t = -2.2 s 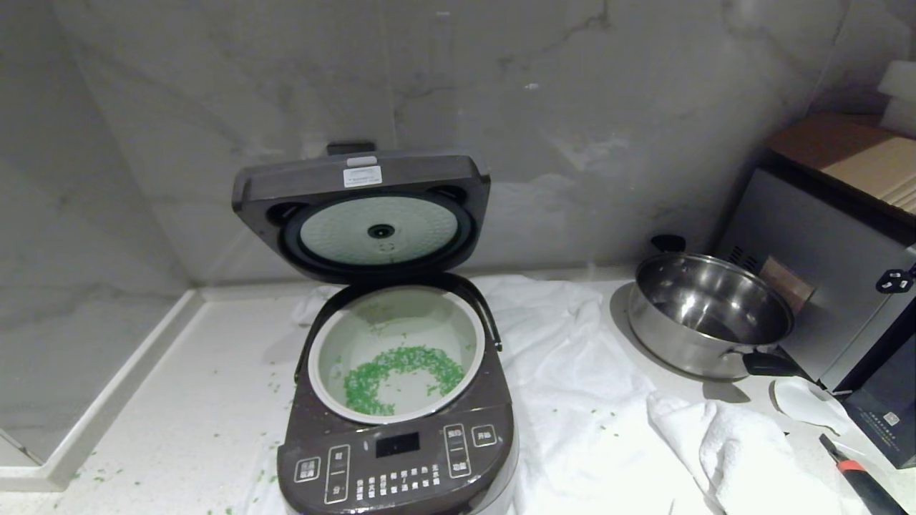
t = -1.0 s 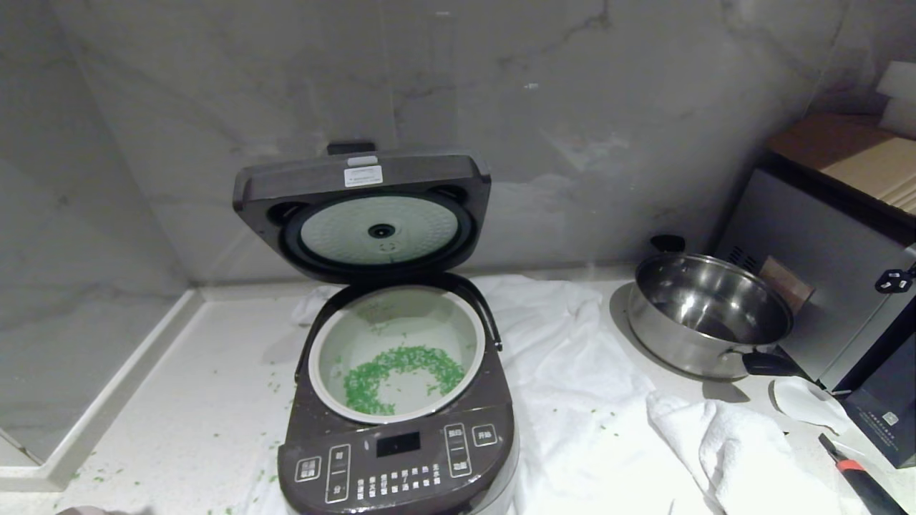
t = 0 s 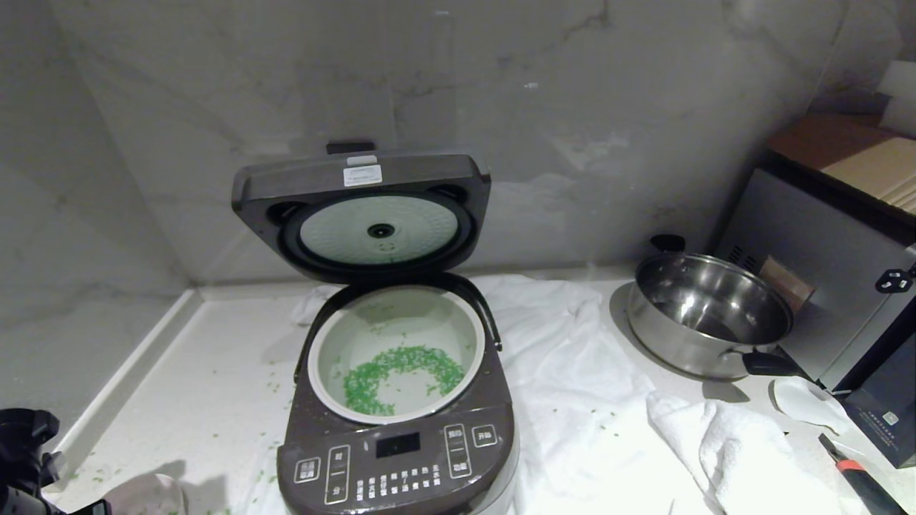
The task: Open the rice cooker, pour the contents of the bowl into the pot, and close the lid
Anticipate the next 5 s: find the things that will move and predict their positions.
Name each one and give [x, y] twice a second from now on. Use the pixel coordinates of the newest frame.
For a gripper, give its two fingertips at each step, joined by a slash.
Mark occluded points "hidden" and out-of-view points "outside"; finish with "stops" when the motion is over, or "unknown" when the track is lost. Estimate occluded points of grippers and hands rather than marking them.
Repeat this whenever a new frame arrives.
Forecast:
pink bowl: [129, 514] [143, 514] [158, 497] [167, 464] [187, 418] [200, 363] [225, 349] [233, 351] [237, 354] [241, 363] [246, 372]
robot's left gripper: outside outside outside [131, 497]/[135, 494] [154, 446]/[158, 443] [166, 387]/[170, 384] [189, 372]/[192, 370] [193, 371]/[197, 369] [195, 378]/[199, 376] [202, 388]/[206, 386] [205, 397]/[210, 395]
robot's right gripper: outside outside outside outside outside outside outside outside [756, 247]/[757, 247] [605, 214]/[606, 216] [545, 216]/[546, 217]

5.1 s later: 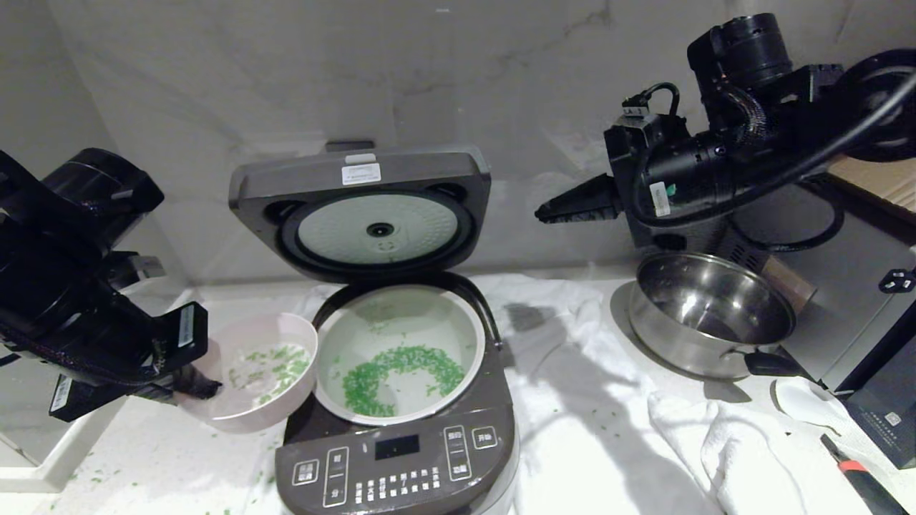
rice cooker lid: [366, 216] [366, 210] [366, 204] [366, 197] stops
pink bowl: [246, 373] [261, 377] [277, 381] [294, 383] [324, 350] [349, 332] [387, 327] [396, 316] [384, 319] [374, 319] [377, 304]
robot's left gripper: [206, 398]/[211, 395] [229, 409]/[234, 406] [245, 414]/[249, 412] [252, 405]/[256, 403] [283, 371]/[287, 369] [313, 349]/[317, 347] [356, 344]/[360, 342] [366, 330]/[369, 328] [347, 343]/[350, 341] [340, 334]/[343, 333] [347, 316]/[349, 315]
robot's right gripper: [540, 213]/[541, 214] [499, 228]/[499, 229] [486, 206]/[486, 207] [478, 181]/[478, 182] [471, 164]/[471, 165] [472, 154]/[473, 155] [474, 150]/[475, 152] [475, 150]/[475, 151] [483, 138]/[484, 139] stops

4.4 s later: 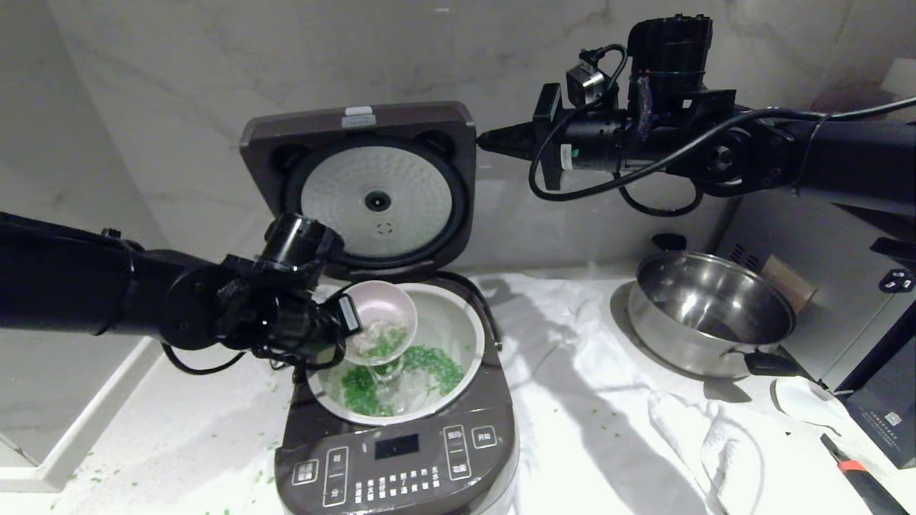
pink bowl: [374, 322] [377, 307] [393, 299] [388, 276] [378, 261] [386, 269] [394, 282] [399, 292] [404, 297] [398, 290] [372, 255]
robot's left gripper: [340, 338]/[343, 336] [344, 317]/[347, 316] [363, 298]/[365, 297] [359, 278]/[361, 278] [343, 257]/[345, 256] [346, 263]/[348, 262] [368, 287]/[370, 286] [367, 291]/[369, 290] [366, 287]/[369, 287] [361, 280]/[364, 279] [338, 249]/[340, 248]

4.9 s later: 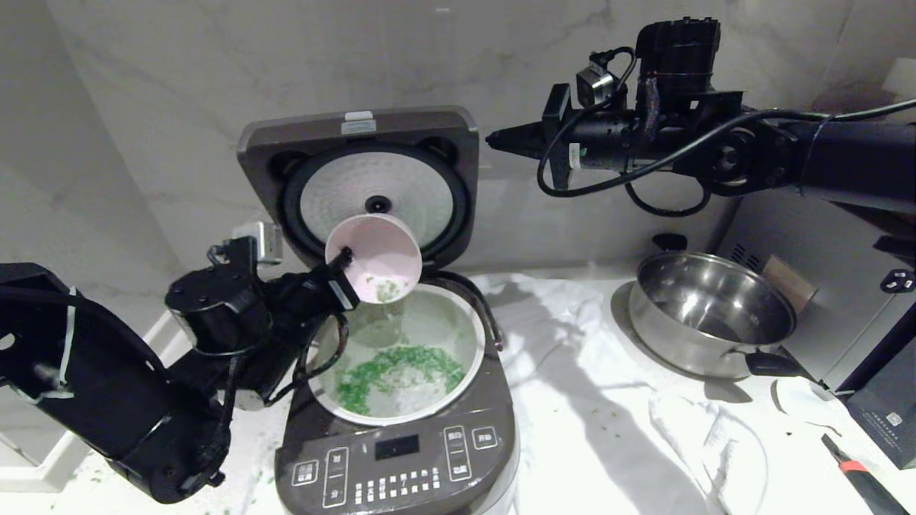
pink bowl: [374, 259] [364, 231] [356, 207] [356, 217] [357, 242] [351, 271] [314, 318] [262, 372] [204, 373] [156, 404] [123, 457]
robot's left gripper: [342, 255]/[345, 255] [313, 196]/[316, 195] [322, 204]/[325, 203] [323, 214]/[325, 213] [321, 227]/[324, 226] [321, 267]/[323, 266] [301, 322]/[304, 321] [239, 381]/[242, 380] [175, 377]/[178, 376] [121, 416]/[125, 415] [94, 483]/[98, 481]
robot's right gripper: [494, 136]/[495, 137] [495, 136]/[496, 137] [494, 139]/[494, 140] [494, 144]/[495, 145] [491, 145]/[492, 146] [496, 148]/[496, 149] [508, 156]/[508, 157] [545, 196]/[546, 197] [621, 234]/[622, 235] [700, 287]/[700, 289] [776, 303]/[777, 304]

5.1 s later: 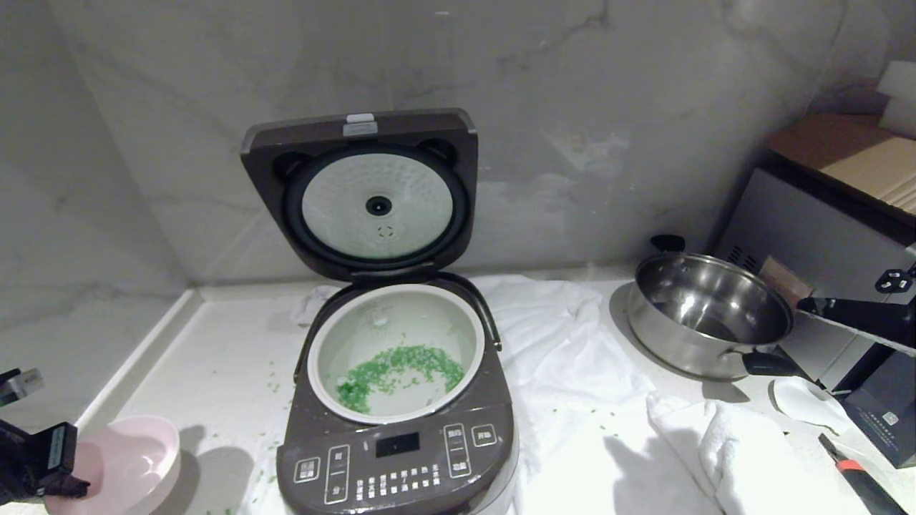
pink bowl: [114, 471] [108, 495] [95, 509] [75, 513] [64, 514] stops
robot's left gripper: [75, 497]/[79, 495] outside outside outside outside outside outside/[52, 491] [25, 486]/[85, 457] [113, 456]/[116, 455] [188, 328]/[190, 328] [202, 191]/[205, 190]
robot's right gripper: [802, 306]/[802, 307] outside outside outside/[745, 260] outside outside outside outside outside outside outside

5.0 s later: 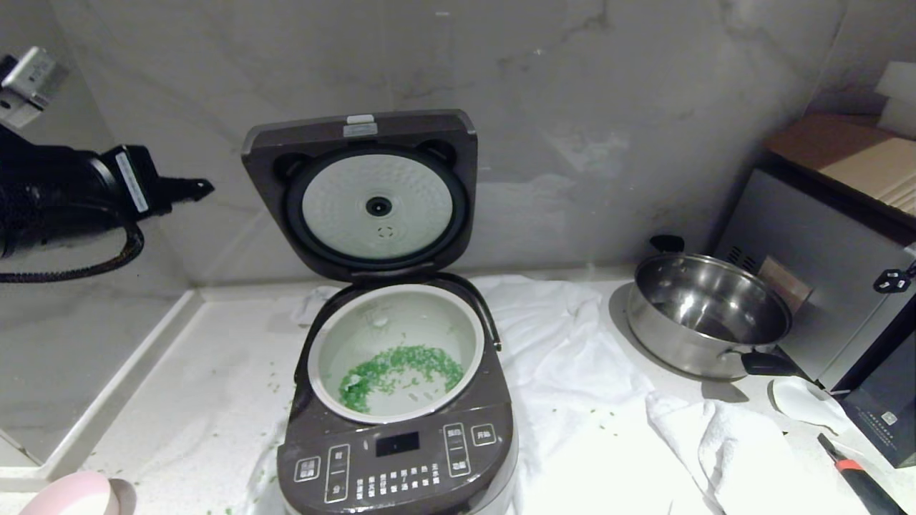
rice cooker lid: [366, 193] [366, 193] [366, 193] [366, 193] [366, 206] [373, 241] [381, 276] [386, 295] [389, 309] [390, 327] [391, 341]
robot's left gripper: [202, 191]/[205, 190] [176, 54]/[178, 52] [288, 59]/[290, 57] [304, 85]/[306, 85] [320, 129]/[322, 128] [315, 194]/[318, 193] [297, 269]/[300, 269] [302, 292]/[304, 292] [303, 314]/[305, 314] [302, 346]/[305, 345] [315, 376]/[318, 375]
robot's right gripper: outside outside outside outside outside outside outside [790, 187]/[790, 188] [543, 252]/[544, 253] [473, 309]/[474, 310] [466, 357]/[468, 357]

